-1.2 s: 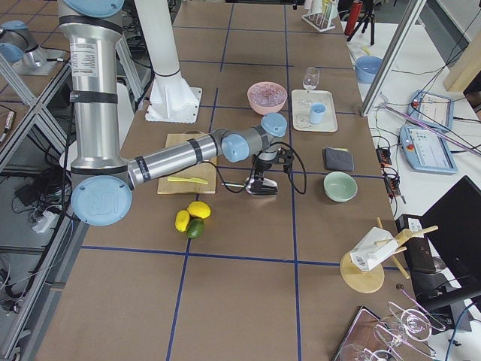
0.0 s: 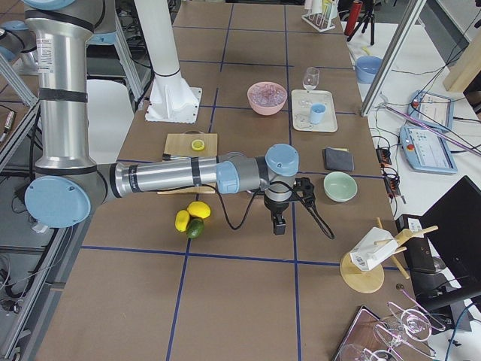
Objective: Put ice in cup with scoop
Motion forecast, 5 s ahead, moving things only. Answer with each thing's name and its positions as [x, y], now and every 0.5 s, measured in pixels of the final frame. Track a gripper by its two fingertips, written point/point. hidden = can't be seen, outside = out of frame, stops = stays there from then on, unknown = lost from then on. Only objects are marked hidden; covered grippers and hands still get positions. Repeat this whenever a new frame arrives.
robot's right gripper: [271, 207]/[276, 231] [271, 206]/[275, 230] [270, 208]/[272, 233] [269, 214]/[270, 240] [269, 215]/[269, 241] stops

